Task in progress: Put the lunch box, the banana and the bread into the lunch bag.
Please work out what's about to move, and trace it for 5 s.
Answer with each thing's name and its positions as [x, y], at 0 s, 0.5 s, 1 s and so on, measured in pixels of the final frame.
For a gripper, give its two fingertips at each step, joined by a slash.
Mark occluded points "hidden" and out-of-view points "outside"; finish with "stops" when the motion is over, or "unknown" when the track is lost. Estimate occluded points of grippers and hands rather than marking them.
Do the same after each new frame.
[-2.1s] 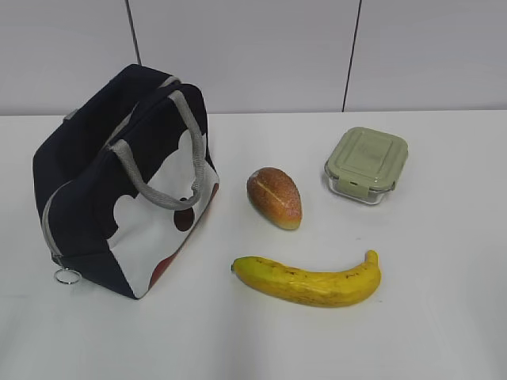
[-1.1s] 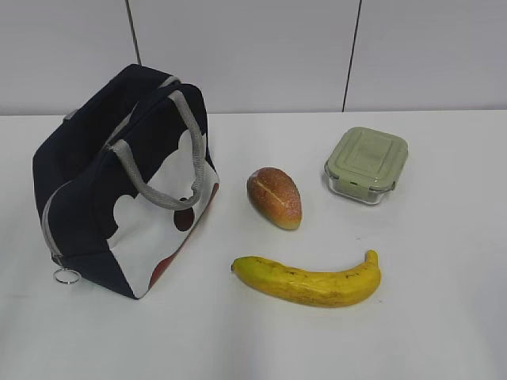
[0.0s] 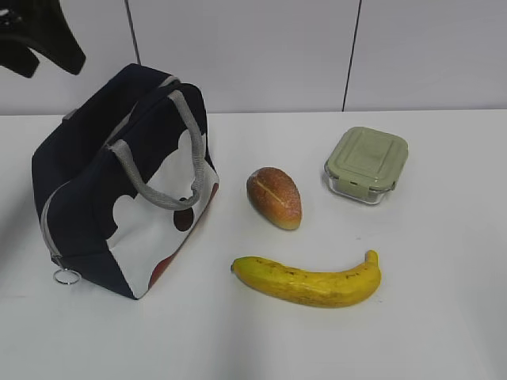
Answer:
navy and white lunch bag: [125, 181] [125, 181] [125, 181] [125, 181] [138, 177] [144, 176] stops
robot's left gripper: [40, 70]/[77, 66] [88, 93]/[110, 92] [100, 112]/[115, 112] [109, 112]/[112, 112] [134, 104]/[134, 104] [138, 102]/[138, 102] stops
robot's right gripper: outside outside outside outside outside outside outside outside [449, 156]/[502, 176] [397, 121]/[439, 148] [395, 146]/[424, 170]

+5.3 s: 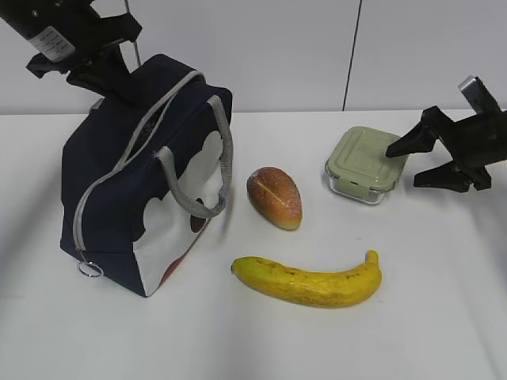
lunch box with green lid: [366, 165] [366, 165] [364, 164] [358, 159] [354, 144] [334, 120] [281, 106] [227, 91] [197, 93] [206, 123] [187, 136]
robot's right gripper: [388, 158]/[412, 181] [379, 155]/[401, 176] [377, 163]/[393, 179] [374, 159]/[386, 173] [370, 135]/[380, 150] [360, 103]/[370, 120] [306, 41]/[320, 62] [231, 49]/[252, 72] [212, 64]/[235, 87] [207, 99]/[234, 112] [182, 117]/[211, 129]

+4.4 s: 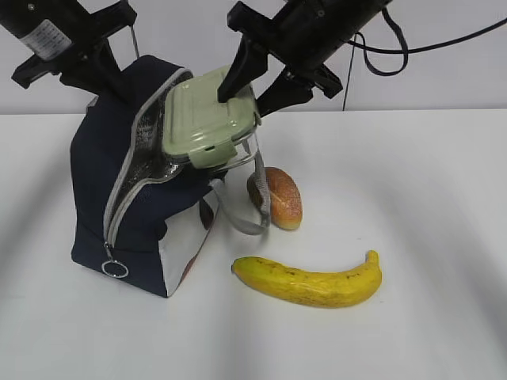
lunch box with green lid: [211, 120] [193, 133] [175, 146] [165, 159] [158, 173] [154, 188] hidden hidden hidden hidden hidden
robot's right gripper: [224, 98]/[250, 112] [187, 102]/[216, 113] [172, 131]/[199, 144] [148, 148]/[175, 160] [152, 156]/[183, 167] [185, 101]/[221, 100] [243, 66]/[276, 54] [334, 181]/[358, 156] [358, 272]/[366, 234] [322, 290]/[327, 243] [304, 303]/[308, 259]

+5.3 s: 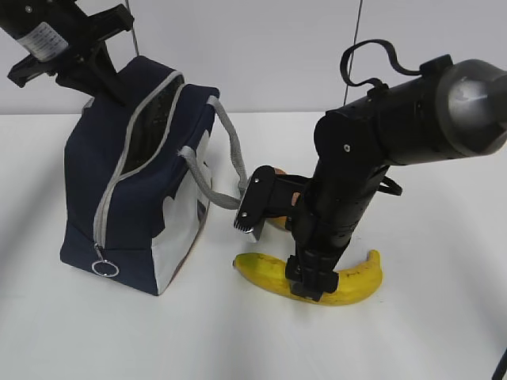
yellow banana: [309, 281] [309, 281] [310, 274] [315, 268] [324, 215] [300, 117] [282, 106] [186, 74] [147, 112] [123, 113] [130, 102]
robot's right gripper: [301, 292]/[304, 248] [299, 301]/[303, 258] [303, 298]/[305, 274] [306, 286]/[307, 263] [321, 246]/[323, 224] [272, 122]/[288, 106] [240, 89]/[266, 85] [165, 2]/[195, 22] [140, 64]/[163, 86] [115, 58]/[133, 85] [131, 55]/[148, 80]

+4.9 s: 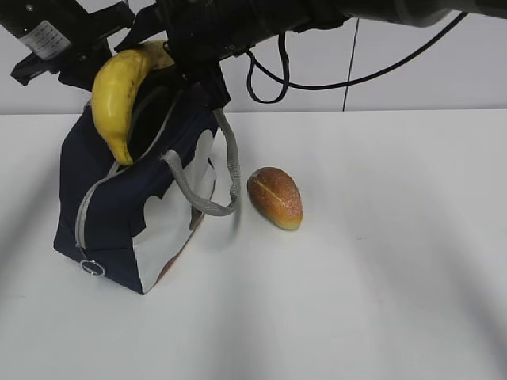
yellow banana: [124, 97] [158, 129] [175, 145] [144, 157] [142, 156] [142, 157] [141, 157] [137, 158] stops
robot's right gripper: [127, 51]/[144, 77] [148, 89]/[168, 108] [162, 107]/[184, 122] [132, 109]/[173, 137] [171, 94]/[212, 113] [264, 114]/[302, 109] [294, 158]/[328, 144] [270, 192]/[302, 176] [259, 202]/[290, 188] [260, 208]/[287, 194] [272, 205]/[291, 195]

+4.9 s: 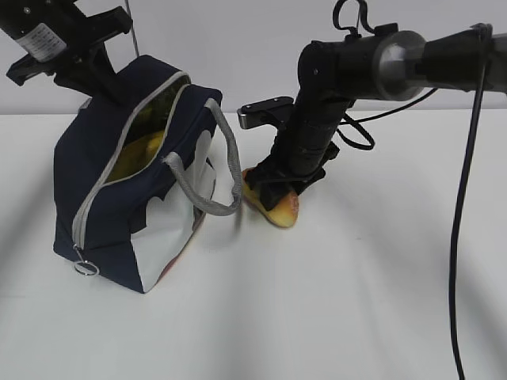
brown bread roll: [270, 197] [295, 150] [258, 69] [223, 48] [192, 104] [172, 138] [164, 146] [155, 146] [147, 167] [143, 180] [143, 180]
robot's right gripper: [268, 205]/[287, 195] [294, 159]/[315, 149] [275, 55]/[302, 53] [209, 29]/[241, 43] [164, 108]/[197, 120] [179, 135]/[211, 144] [154, 144]/[187, 152] [129, 140]/[175, 153] [137, 143]/[189, 150] [156, 100]/[204, 101] [205, 92]/[249, 87]

